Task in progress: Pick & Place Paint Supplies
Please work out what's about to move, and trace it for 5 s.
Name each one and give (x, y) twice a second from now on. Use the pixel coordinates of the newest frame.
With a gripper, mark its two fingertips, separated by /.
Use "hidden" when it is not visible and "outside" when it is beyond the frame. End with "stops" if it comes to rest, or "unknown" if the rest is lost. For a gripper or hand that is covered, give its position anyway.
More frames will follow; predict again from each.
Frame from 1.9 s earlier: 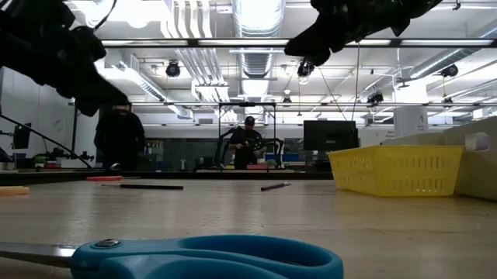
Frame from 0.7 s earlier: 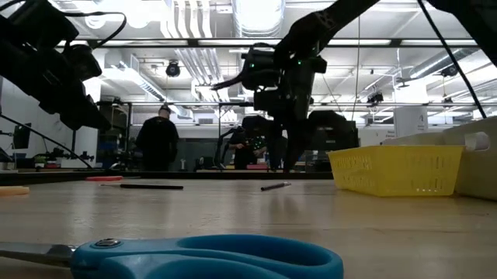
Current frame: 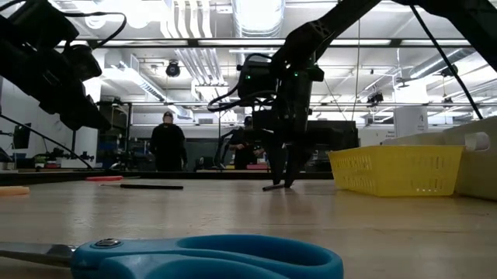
small dark paintbrush: (277, 187) (279, 186) (269, 136) (303, 88) (377, 75) hidden hidden hidden hidden hidden hidden
robot's right gripper: (286, 190)/(277, 188) (284, 191)/(283, 191) (261, 149)/(261, 149) (291, 80)/(291, 80) (380, 67)/(380, 67) (465, 105)/(465, 105) (473, 156)/(473, 156) (475, 163)/(469, 162) (468, 154)/(462, 153) (377, 88)/(377, 90) (327, 1)/(326, 8)

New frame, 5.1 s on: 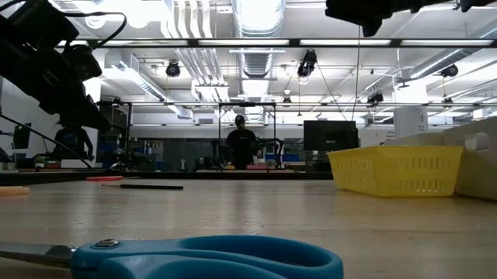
robot's left gripper: (109, 128)/(107, 126) (109, 128)/(107, 126) (109, 128)/(107, 126) (109, 128)/(107, 126) (118, 111)/(116, 108) (139, 56)/(137, 50) (149, 81)/(148, 76) (164, 114)/(161, 102) (152, 168)/(144, 164) (149, 191)/(139, 190) (146, 190)/(145, 190)

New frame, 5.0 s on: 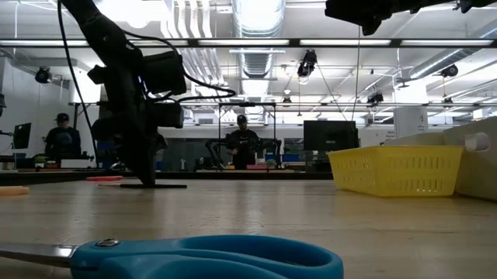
long black paintbrush: (144, 186) (144, 186) (186, 147) (237, 148) (289, 149) (307, 173) (292, 186) (292, 186) (307, 187) (313, 188) (313, 188)
robot's left gripper: (146, 190)/(145, 190) (149, 186)/(149, 186) (194, 146)/(194, 145) (234, 131)/(235, 130) (291, 144)/(292, 143) (307, 171)/(307, 170) (291, 183)/(292, 183) (290, 184)/(292, 183) (288, 185)/(295, 181) (281, 158)/(287, 153) (261, 85)/(264, 80)

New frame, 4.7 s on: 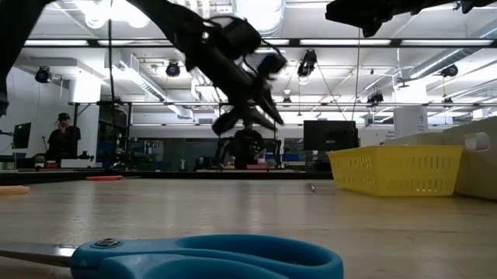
robot's left gripper: (276, 129)/(281, 123) (241, 63)/(243, 57) (179, 37)/(178, 32) (150, 36)/(148, 30) (150, 42)/(147, 37) (145, 79)/(143, 75) (138, 97)/(136, 93) stops
robot's right gripper: (326, 11)/(325, 17) (326, 11)/(325, 17) (326, 11)/(325, 17) (326, 11)/(325, 17) (326, 11)/(325, 17) (326, 11)/(325, 17) (326, 9)/(325, 16) (314, 19)/(312, 21) (305, 74)/(295, 72) (306, 126)/(293, 124) (316, 163)/(302, 162)

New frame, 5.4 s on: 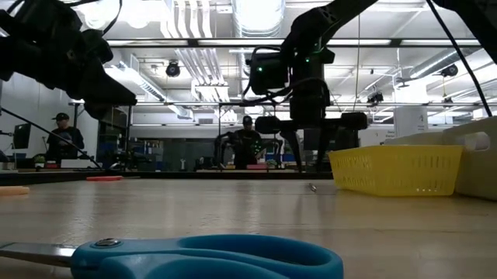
long black paintbrush: (313, 188) (313, 188) (313, 188) (298, 187) (296, 180) (290, 142) (308, 95) (368, 79) (430, 95) (446, 124) hidden
robot's left gripper: (135, 102)/(133, 98) (132, 108)/(130, 104) (129, 113)/(127, 110) (128, 115)/(126, 111) (124, 120)/(122, 117) stops
robot's right gripper: (317, 172)/(302, 172) (316, 183)/(302, 183) (312, 188)/(299, 187) (303, 188)/(302, 188) (301, 183)/(301, 183) (293, 146)/(292, 146) (319, 98)/(318, 98) (386, 75)/(386, 76) (455, 88)/(455, 89) (479, 132)/(479, 132) (480, 158)/(479, 158)

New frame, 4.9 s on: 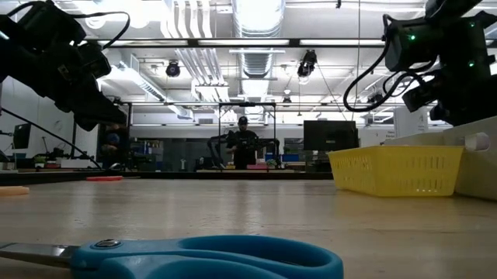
robot's right gripper: (480, 158)/(479, 158) (481, 158)/(478, 158) (474, 148)/(469, 149) (387, 94)/(386, 97) (316, 39)/(315, 43) (297, 48)/(295, 53) (322, 45)/(321, 53) (420, 38)/(411, 49) outside outside outside

